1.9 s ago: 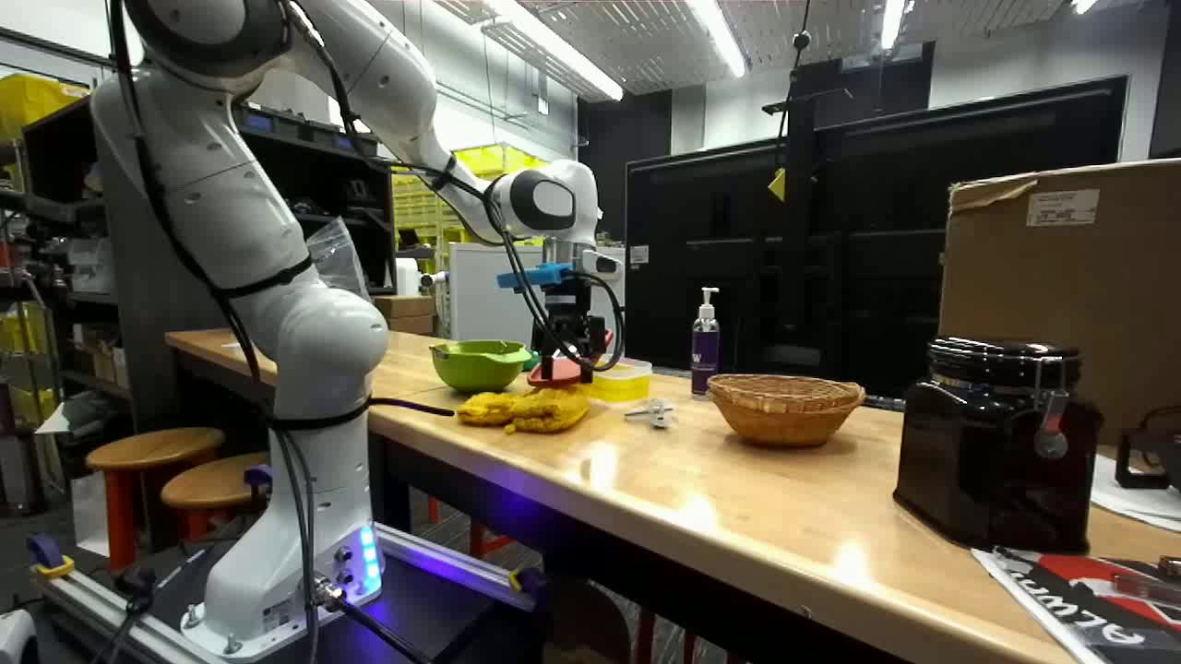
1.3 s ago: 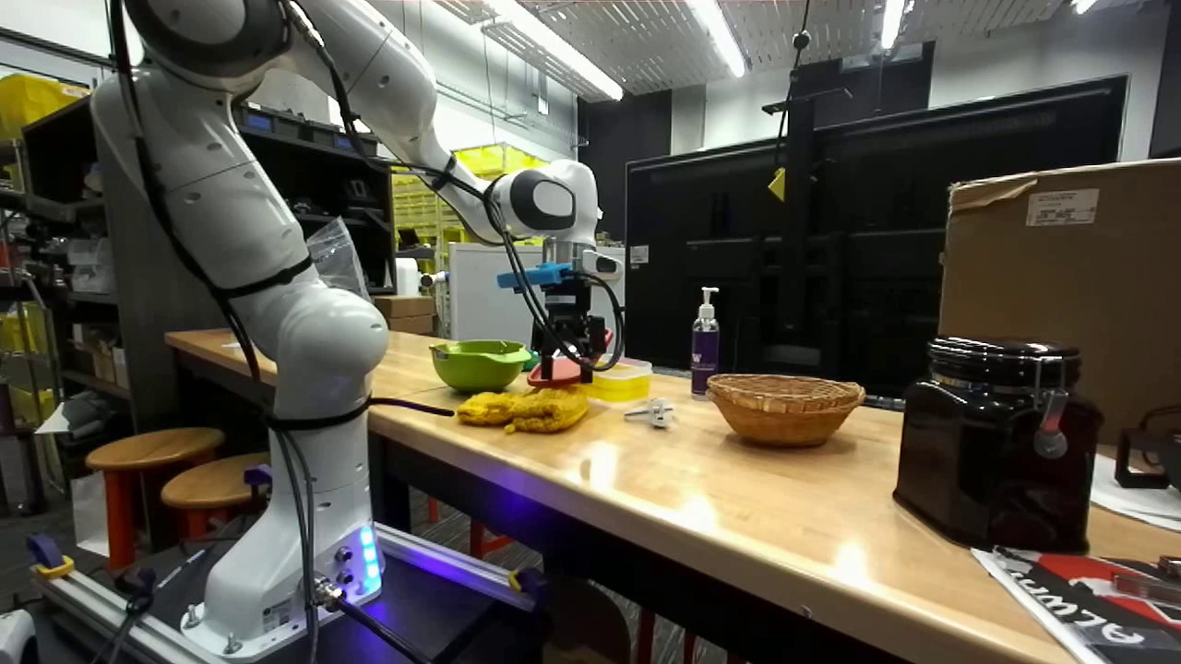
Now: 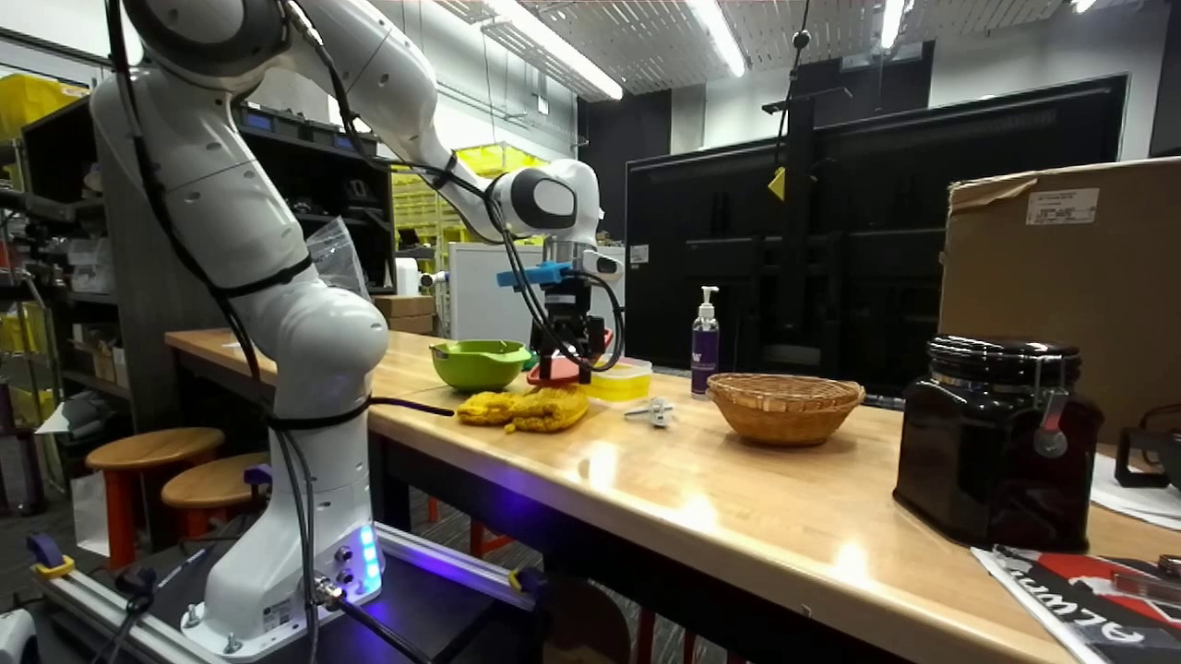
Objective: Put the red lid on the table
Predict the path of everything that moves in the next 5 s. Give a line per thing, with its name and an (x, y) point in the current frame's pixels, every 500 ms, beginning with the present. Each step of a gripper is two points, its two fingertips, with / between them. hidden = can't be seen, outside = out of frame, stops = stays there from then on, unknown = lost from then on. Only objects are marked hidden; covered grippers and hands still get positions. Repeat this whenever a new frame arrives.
gripper: (583, 384)/(547, 380) (596, 353)/(554, 351) (585, 325)/(546, 316) (571, 327)/(535, 314) (570, 331)/(534, 317) (568, 338)/(532, 319) (565, 349)/(530, 324) (564, 360)/(531, 331) (565, 374)/(534, 343) (571, 370)/(540, 337) (574, 370)/(543, 336)

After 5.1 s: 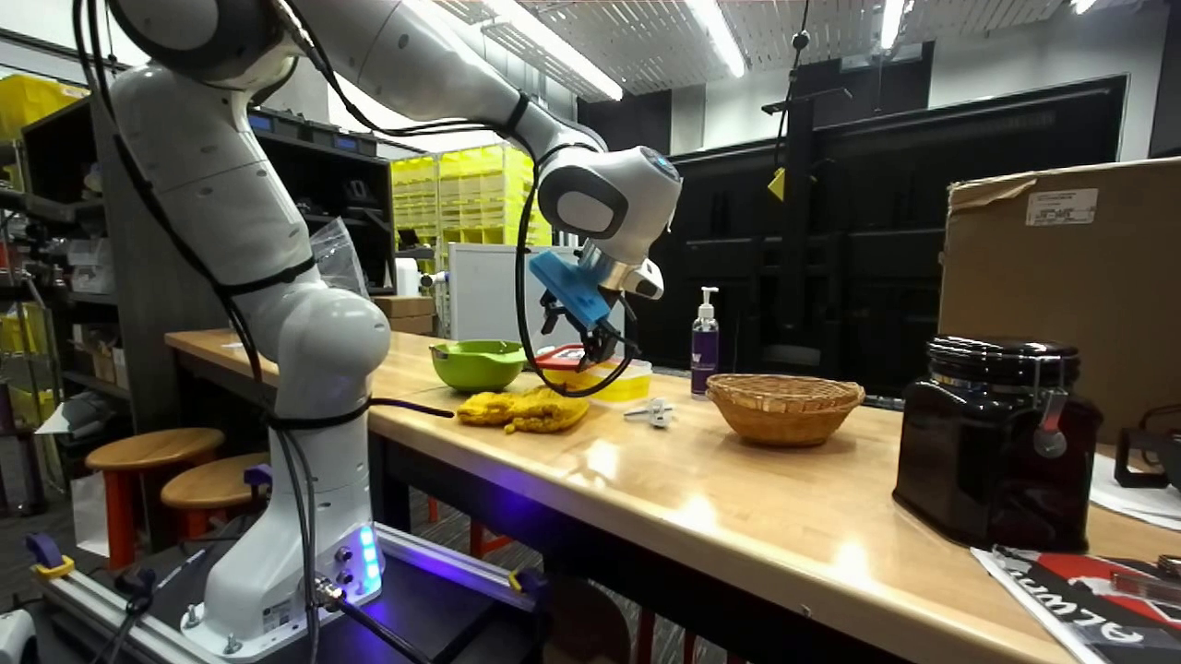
gripper: (578, 370)/(546, 336) (590, 368)/(558, 335) (598, 377)/(566, 343) (591, 375)/(569, 349) (584, 362)/(579, 356) (583, 362)/(576, 354) (592, 370)/(569, 342) (586, 373)/(558, 334) (569, 379)/(544, 339) (553, 373)/(537, 346) (543, 358)/(540, 354)

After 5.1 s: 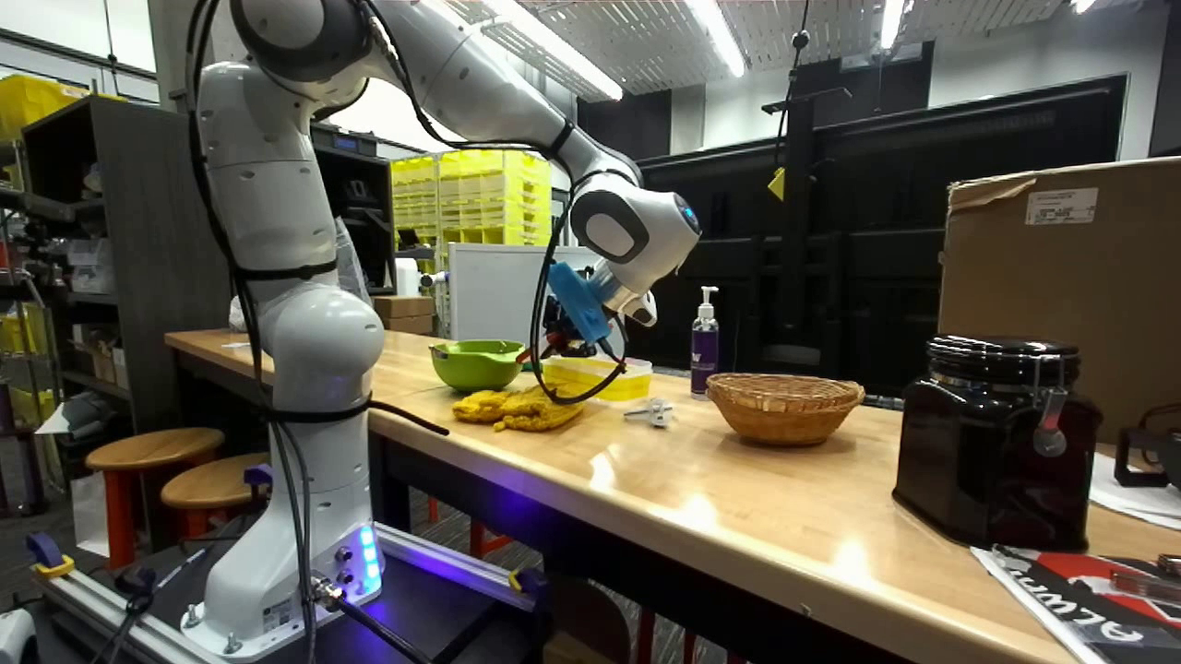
red lid: (557, 345) (551, 328) (535, 303) (496, 289) (460, 285) (443, 294) (439, 302) (439, 309) (444, 314) (452, 320) (452, 327)
gripper: (543, 357)/(540, 353) (544, 343)/(541, 339) (530, 317)/(527, 313) (493, 298)/(490, 294) (450, 298)/(448, 294) (426, 302)/(424, 298) (418, 307)/(416, 304) (422, 316)/(419, 314) (422, 312)/(419, 311) (434, 322)/(431, 322) (437, 322)/(434, 322)

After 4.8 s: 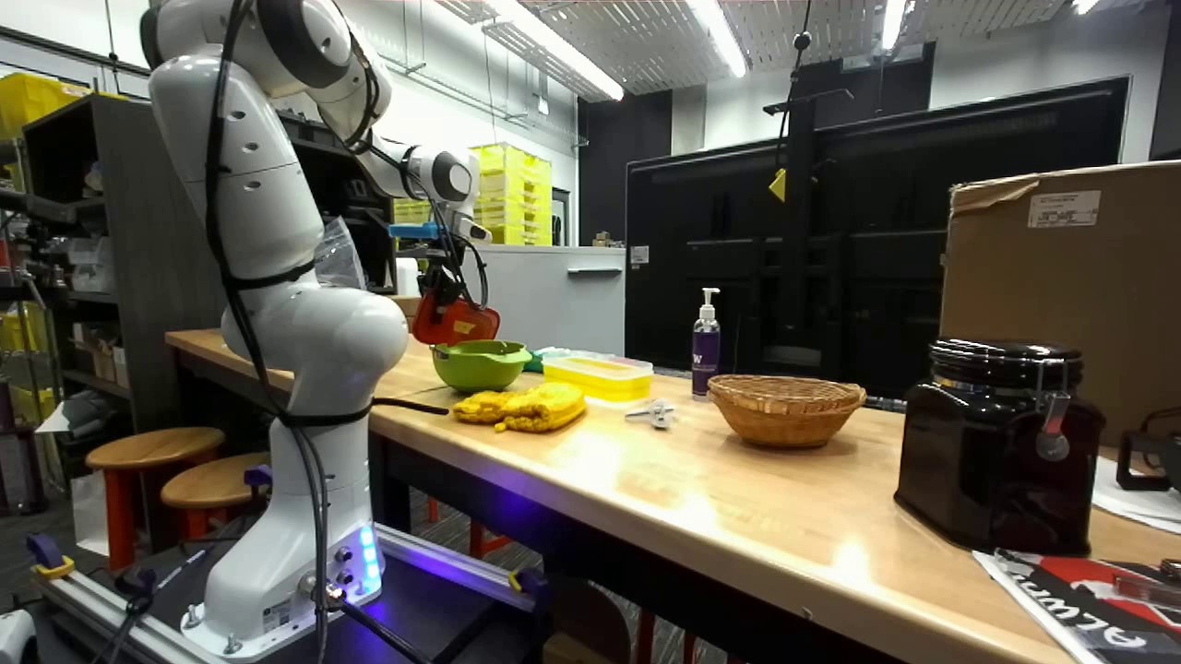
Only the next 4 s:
red lid: (456, 323) (448, 333) (439, 343) (431, 353) (418, 369) (410, 380) stops
gripper: (436, 323)/(433, 322) (431, 325)/(428, 324) (420, 324)/(417, 324) (427, 320)/(412, 319) (440, 315)/(411, 313) (466, 309)/(434, 304) (532, 291)/(494, 294) (581, 286)/(543, 288) (623, 284)/(580, 286)

